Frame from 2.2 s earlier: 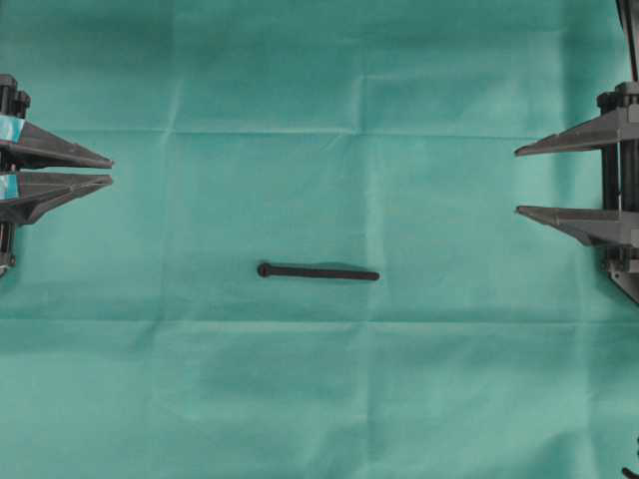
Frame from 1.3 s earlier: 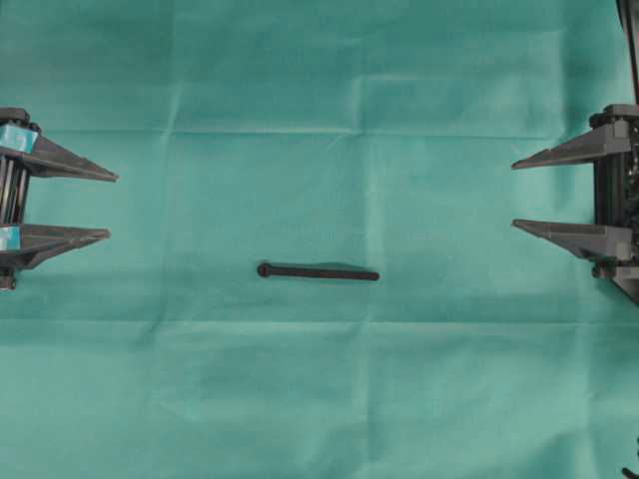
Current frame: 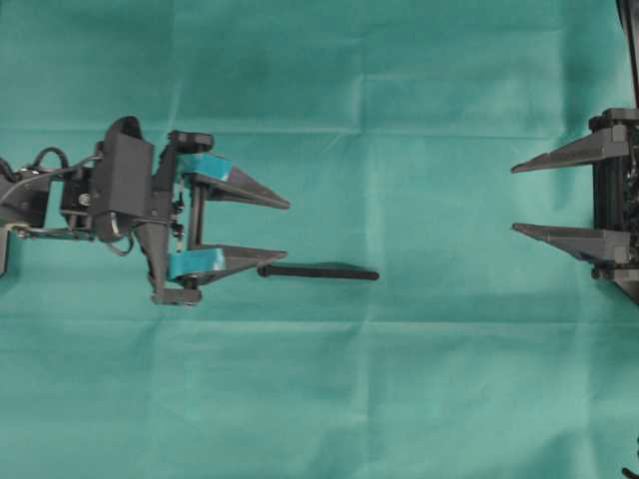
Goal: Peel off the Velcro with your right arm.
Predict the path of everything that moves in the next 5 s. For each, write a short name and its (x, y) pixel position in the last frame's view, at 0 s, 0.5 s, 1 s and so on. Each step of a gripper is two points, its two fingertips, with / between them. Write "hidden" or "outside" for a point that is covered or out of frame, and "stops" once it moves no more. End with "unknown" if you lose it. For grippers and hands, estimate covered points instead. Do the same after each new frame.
black Velcro strap: (318, 272) (318, 272) (318, 272) (318, 272) (318, 272) (318, 272) (318, 272) (320, 267) (323, 261) (323, 253) (316, 241)
robot's left gripper: (293, 209)/(288, 265) (308, 224)/(304, 277) (307, 245)/(303, 293) (315, 255)/(311, 300) (322, 262)/(319, 305) (323, 265)/(320, 307) (321, 280)/(320, 294) (318, 281)/(318, 287) (320, 272)/(319, 279) (321, 261)/(321, 268) (313, 253)/(313, 261)
robot's right gripper: (525, 222)/(522, 179) (525, 223)/(522, 180) (526, 224)/(523, 181) (528, 225)/(525, 181) (528, 224)/(525, 181) (528, 225)/(525, 182) (529, 225)/(526, 182) (529, 225)/(526, 182) (529, 230)/(526, 187) (525, 244)/(522, 199) (474, 243)/(471, 201)

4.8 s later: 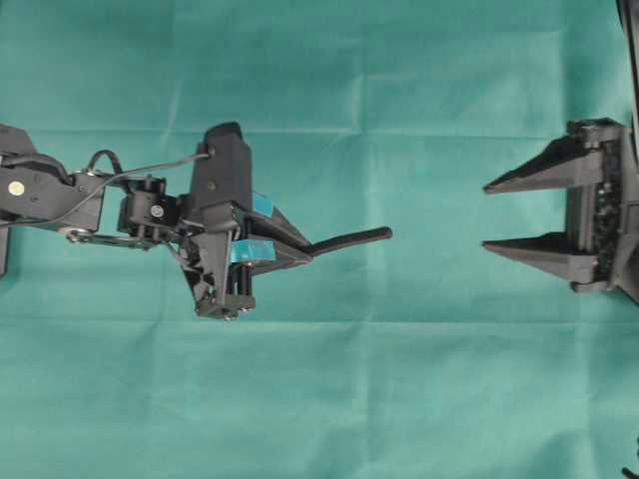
black Velcro strap: (321, 247) (308, 230) (302, 222) (301, 215) (299, 214) (299, 213) (297, 211) (293, 209) (287, 209) stops
robot's left gripper: (317, 256)/(317, 264) (303, 236)/(304, 243) (296, 231)/(297, 237) (297, 222)/(298, 228) (295, 223)/(296, 229) stops
robot's right gripper: (493, 241)/(492, 198) (448, 236)/(445, 195) (408, 219)/(405, 180) (382, 221)/(378, 182) (378, 214)/(374, 175) (372, 214)/(367, 176) (367, 213)/(362, 176) (354, 211)/(349, 176) (338, 208)/(333, 172) (325, 209)/(320, 172) (322, 202)/(319, 180)

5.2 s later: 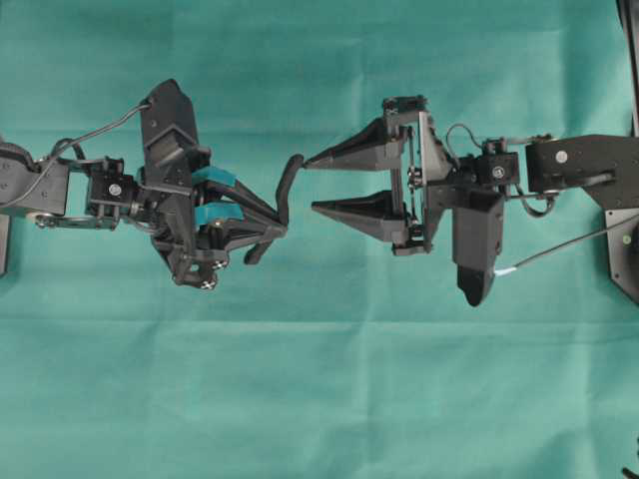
robot's right gripper: (319, 198)/(316, 176) (314, 187)/(312, 164) (315, 187)/(313, 164) (323, 193)/(321, 171) (323, 196)/(320, 174) (332, 187)/(329, 166) (354, 178)/(352, 156) (354, 176)/(352, 154) (347, 178)/(346, 156) (346, 181)/(345, 159) (346, 172)/(346, 166)

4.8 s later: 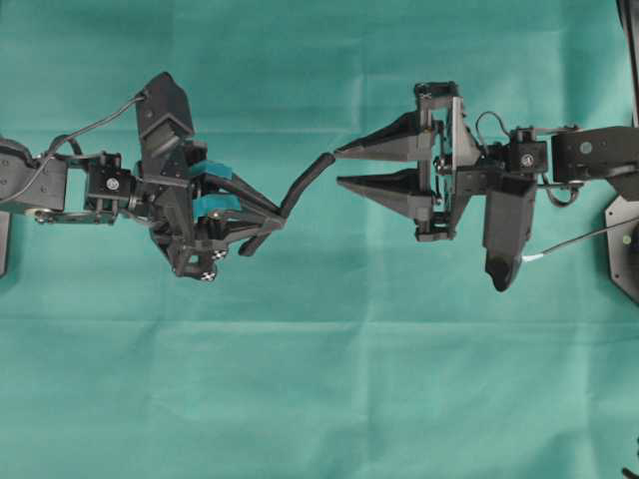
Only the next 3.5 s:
robot's right gripper: (346, 176)/(346, 165) (343, 168)/(342, 162) (338, 166)/(338, 163) (336, 165)/(336, 162) (331, 165)/(331, 163) (330, 163)/(330, 163) (328, 179)/(328, 179) (314, 184)/(314, 184)

